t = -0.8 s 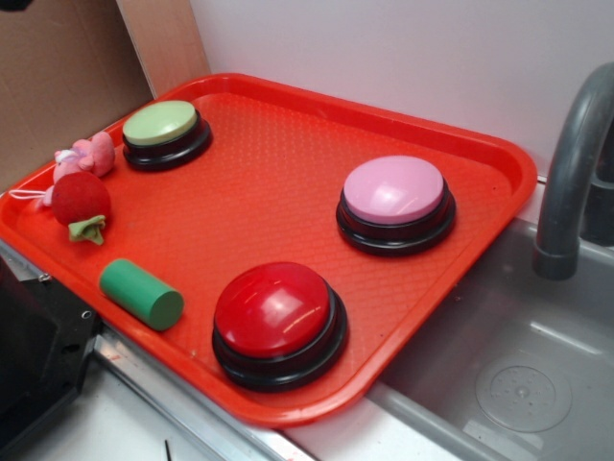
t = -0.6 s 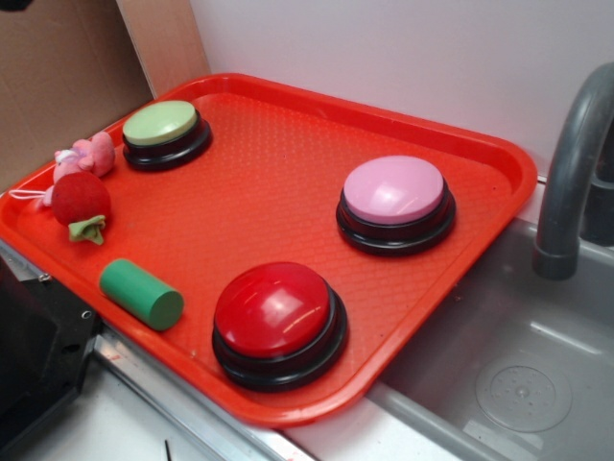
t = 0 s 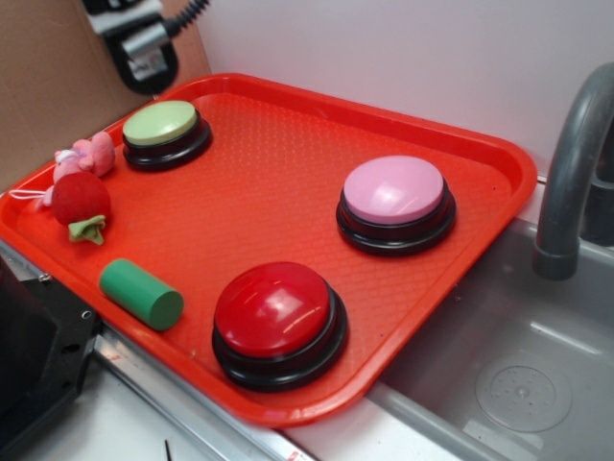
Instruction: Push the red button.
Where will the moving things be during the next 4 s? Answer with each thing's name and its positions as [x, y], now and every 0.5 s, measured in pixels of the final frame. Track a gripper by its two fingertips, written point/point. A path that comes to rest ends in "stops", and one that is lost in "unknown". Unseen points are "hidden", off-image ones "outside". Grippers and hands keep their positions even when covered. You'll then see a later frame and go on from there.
robot's right gripper: [139, 42]/[167, 81] [213, 183]/[218, 242] [265, 251]/[265, 316] [275, 283]/[269, 356] [285, 292]/[279, 366] [271, 259]/[265, 335] [270, 233]/[261, 309] [276, 214]/[265, 291] [272, 188]/[262, 263]

